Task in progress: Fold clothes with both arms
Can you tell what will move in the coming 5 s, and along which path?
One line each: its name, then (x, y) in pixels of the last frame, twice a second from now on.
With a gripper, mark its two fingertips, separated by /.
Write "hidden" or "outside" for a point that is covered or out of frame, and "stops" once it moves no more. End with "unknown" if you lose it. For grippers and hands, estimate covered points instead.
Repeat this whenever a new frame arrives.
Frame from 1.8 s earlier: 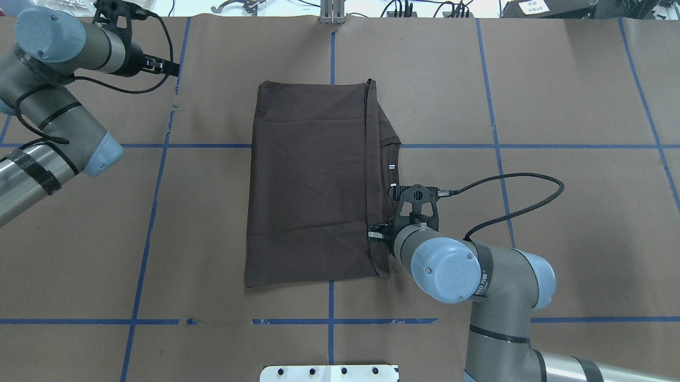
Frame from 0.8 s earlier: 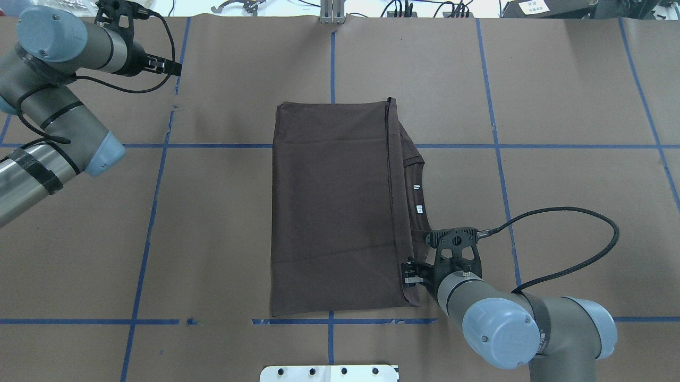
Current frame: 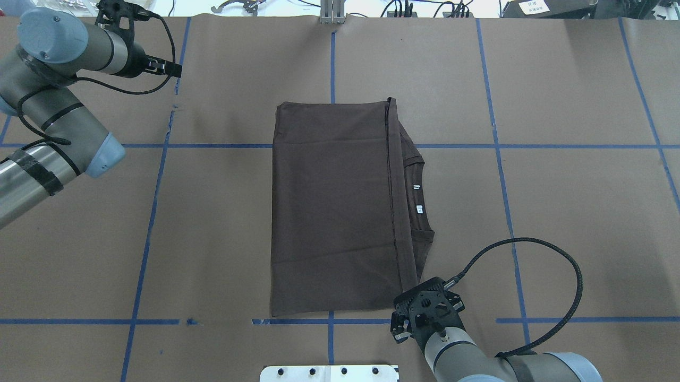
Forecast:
robot's left gripper: (144, 65)/(180, 73) (144, 66)/(179, 74) (144, 66)/(180, 74) (144, 66)/(180, 75) (144, 66)/(180, 75) (144, 66)/(180, 75) (144, 66)/(180, 74) (148, 71)/(183, 78) (152, 73)/(186, 80) (152, 73)/(187, 80) (174, 82)/(208, 85)
robot's right gripper: (400, 300)/(423, 288) (410, 293)/(411, 293) (409, 291)/(410, 290) (406, 292)/(409, 290) (403, 292)/(408, 290) (401, 293)/(409, 289) (404, 290)/(404, 289) (409, 288)/(410, 288) (432, 297)/(433, 297) (433, 310)/(448, 309) (404, 303)/(444, 303)

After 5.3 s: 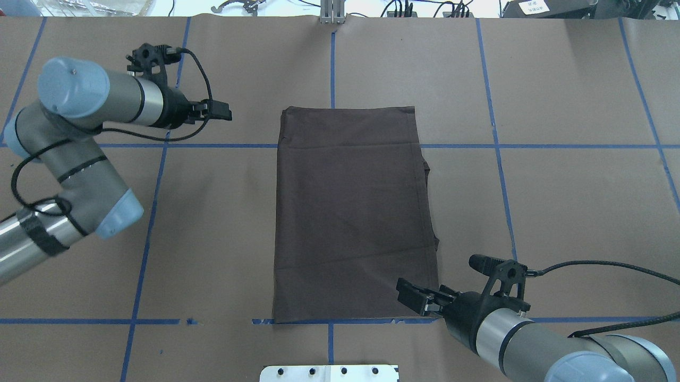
robot's left gripper: (197, 122)/(231, 119) (235, 229)/(264, 216) (259, 279)/(280, 267) (266, 308)/(288, 297) (279, 311)/(300, 300) (284, 308)/(301, 299) (294, 303)/(295, 303) stops
robot's right gripper: (400, 284)/(439, 290) (409, 246)/(444, 262) (416, 234)/(449, 252) (416, 234)/(449, 252) (416, 234)/(450, 252) (417, 234)/(450, 252) (416, 235)/(447, 255) (400, 243)/(425, 266) (395, 262)/(420, 288) (393, 283)/(419, 309) (393, 286)/(419, 311)

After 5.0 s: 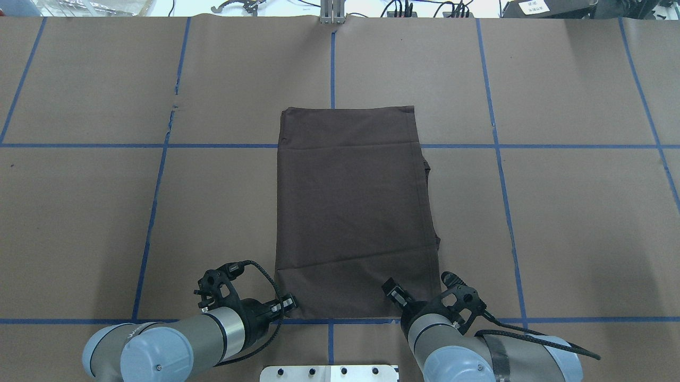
dark brown T-shirt: (354, 216) (354, 216) (354, 216) (350, 224) (342, 239) (335, 258) (333, 239) (332, 227) (331, 223) (331, 220) (330, 215)
robot's left gripper: (294, 301)/(296, 300) (295, 301)/(296, 300) (295, 301)/(297, 300) (296, 301)/(297, 300) (295, 307)/(296, 306) (275, 325)/(277, 324) (279, 273)/(281, 272) (278, 214)/(280, 213) (274, 194)/(276, 193) (268, 187)/(270, 186) (261, 175)/(264, 174)
robot's right gripper: (393, 286)/(419, 311) (394, 284)/(419, 309) (400, 284)/(413, 299) (403, 285)/(404, 287) (399, 283)/(400, 286) (408, 315)/(409, 317) (385, 262)/(386, 264) (372, 206)/(373, 208) (368, 191)/(369, 192) (374, 192)/(376, 194) (376, 193)/(378, 195)

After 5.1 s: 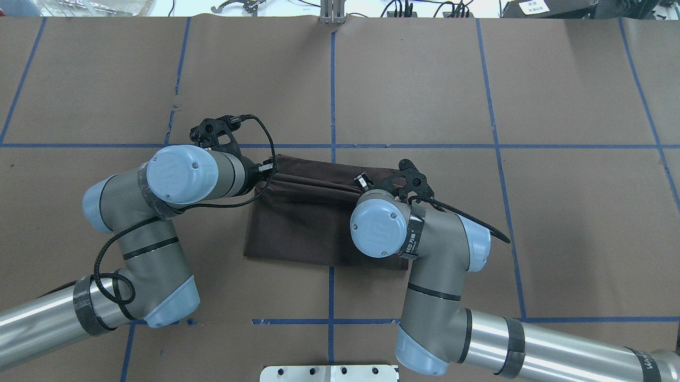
robot's left gripper: (258, 174)/(267, 172) (236, 164)/(274, 157) (227, 155)/(266, 151) (227, 155)/(265, 151) (227, 155)/(265, 151) (227, 155)/(265, 151) (228, 157)/(267, 153) (246, 191)/(283, 190) (246, 204)/(283, 205) (241, 192)/(278, 194) (230, 141)/(267, 140)
robot's right gripper: (374, 192)/(379, 197) (350, 185)/(379, 203) (336, 221)/(376, 225) (344, 225)/(383, 221) (353, 208)/(391, 204) (368, 172)/(405, 170) (389, 127)/(425, 127) (386, 115)/(424, 117) (389, 118)/(427, 119) stops

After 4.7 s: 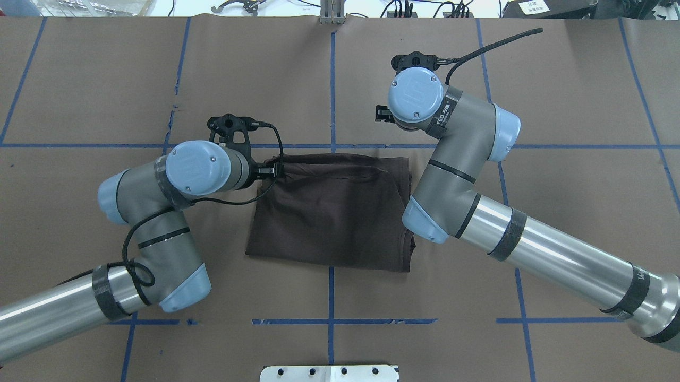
robot's left gripper: (237, 172)/(274, 172) (221, 123)/(258, 122) (233, 131)/(271, 131) (251, 167)/(288, 168) (254, 177)/(291, 179) (257, 183)/(293, 186) (251, 174)/(287, 176) (242, 140)/(279, 139) (246, 121)/(282, 121) (241, 125)/(281, 124) (181, 144)/(225, 149)
robot's right gripper: (391, 119)/(429, 120) (392, 119)/(430, 120) (390, 119)/(428, 120) (391, 120)/(429, 122) (392, 122)/(430, 123) (392, 123)/(430, 124) (391, 126)/(429, 127) (391, 127)/(429, 128) (387, 126)/(426, 128) (385, 133)/(425, 135) (448, 137)/(491, 134)

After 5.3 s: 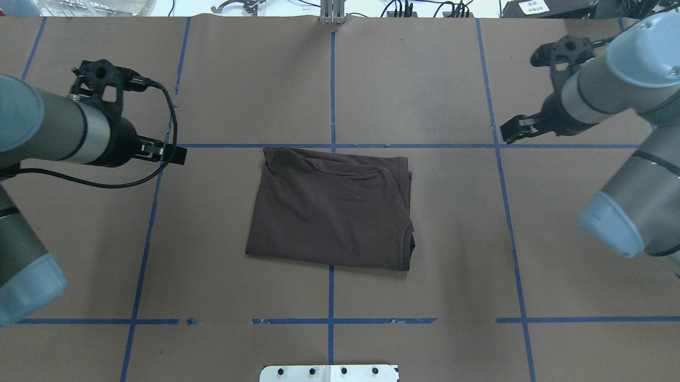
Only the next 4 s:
robot's left gripper: (134, 146)/(180, 156) (3, 116)/(50, 137) outside outside outside outside outside outside outside
robot's right gripper: (510, 139)/(555, 131) (656, 152)/outside outside outside outside outside outside stops

